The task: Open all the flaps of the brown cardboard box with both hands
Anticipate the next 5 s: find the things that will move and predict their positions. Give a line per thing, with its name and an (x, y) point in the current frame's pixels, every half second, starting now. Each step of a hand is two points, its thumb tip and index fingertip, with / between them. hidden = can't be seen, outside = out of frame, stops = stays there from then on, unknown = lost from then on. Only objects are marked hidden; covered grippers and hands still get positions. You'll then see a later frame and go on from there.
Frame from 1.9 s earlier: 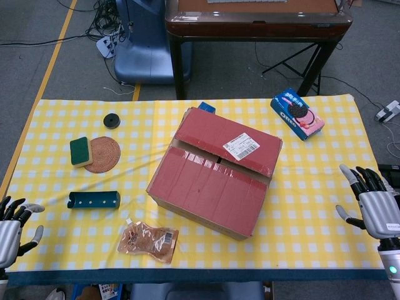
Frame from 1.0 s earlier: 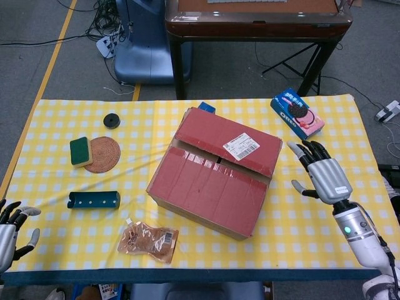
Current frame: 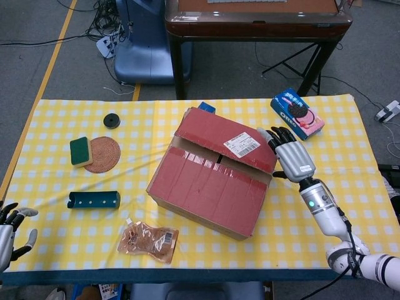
brown cardboard box with red flaps: (214, 172) (215, 171) (217, 164) (215, 169) stops
left robot hand: (34, 230)/(38, 212) (33, 229)/(35, 212) (32, 229)/(34, 212) (31, 226)/(34, 209) (35, 222)/(38, 205) (38, 223)/(41, 206) (36, 224)/(39, 207) stops
right robot hand: (266, 169)/(258, 129) (270, 142)/(268, 103) (280, 121)/(284, 82) (293, 115)/(300, 77) (289, 134)/(289, 97) (290, 172)/(271, 157) (281, 180)/(262, 175) (272, 182)/(255, 179) (272, 183)/(254, 180) (274, 187)/(250, 184) (269, 203)/(241, 201)

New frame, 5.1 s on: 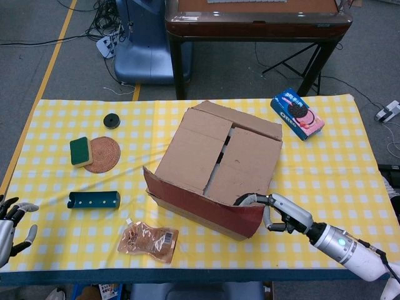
brown cardboard box with red flaps: (214, 171) (211, 179) (211, 182) stops
left robot hand: (35, 225)/(38, 208) (34, 226)/(37, 208) (36, 224)/(40, 206) (51, 215)/(57, 199) (96, 207)/(108, 192) (141, 215)/(155, 197) (173, 211)/(188, 190) (198, 213)/(212, 189) (213, 223)/(220, 197) (208, 223)/(212, 197) (205, 222)/(209, 197)
right robot hand: (267, 207)/(239, 206) (252, 244)/(233, 226) (258, 233)/(240, 217) (280, 206)/(268, 187) (296, 192)/(287, 171) (300, 185)/(292, 165) (302, 183)/(294, 163) (304, 182)/(297, 161) (306, 183)/(299, 162) stops

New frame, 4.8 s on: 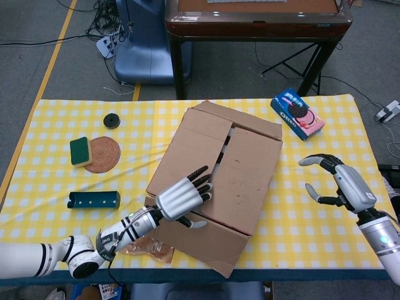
brown cardboard box with red flaps: (211, 183) (211, 182) (209, 181) (208, 179) (206, 177) (203, 175) (205, 177) stops
left robot hand: (206, 223)/(211, 197) (202, 221)/(207, 197) (200, 213)/(203, 189) (192, 201)/(193, 176) (179, 183)/(176, 156) (162, 162)/(155, 136) (150, 150)/(141, 127) (133, 150)/(123, 131) (115, 154)/(104, 136) (100, 158)/(90, 142) (96, 161)/(85, 145)
right robot hand: (306, 184)/(299, 164) (306, 185)/(299, 164) (305, 186)/(298, 165) (305, 186)/(298, 165) (305, 187)/(297, 165) (304, 187)/(297, 164) (305, 187)/(298, 164) (284, 176)/(270, 163) (255, 165)/(236, 160) (227, 161)/(210, 156) (218, 160)/(204, 155)

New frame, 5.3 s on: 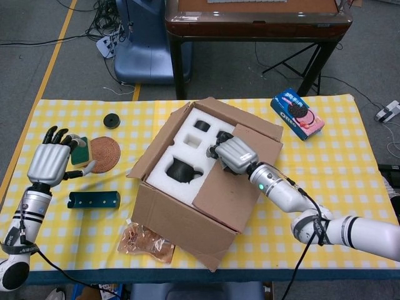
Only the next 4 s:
brown cardboard box with red flaps: (206, 178) (207, 178) (207, 178) (207, 178) (210, 178) (215, 179) stops
left robot hand: (96, 161)/(85, 145) (96, 158)/(85, 143) (96, 156)/(86, 141) (97, 155)/(86, 139) (97, 155)/(86, 139) (96, 157)/(85, 141) (84, 165)/(73, 148) (66, 185)/(56, 165) (62, 199)/(51, 178)
right robot hand: (221, 160)/(208, 155) (224, 155)/(210, 152) (233, 152)/(216, 149) (252, 154)/(233, 150) (289, 165)/(265, 160) (319, 176)/(292, 169) (332, 183)/(309, 173) (337, 192)/(320, 177) (335, 198)/(319, 184)

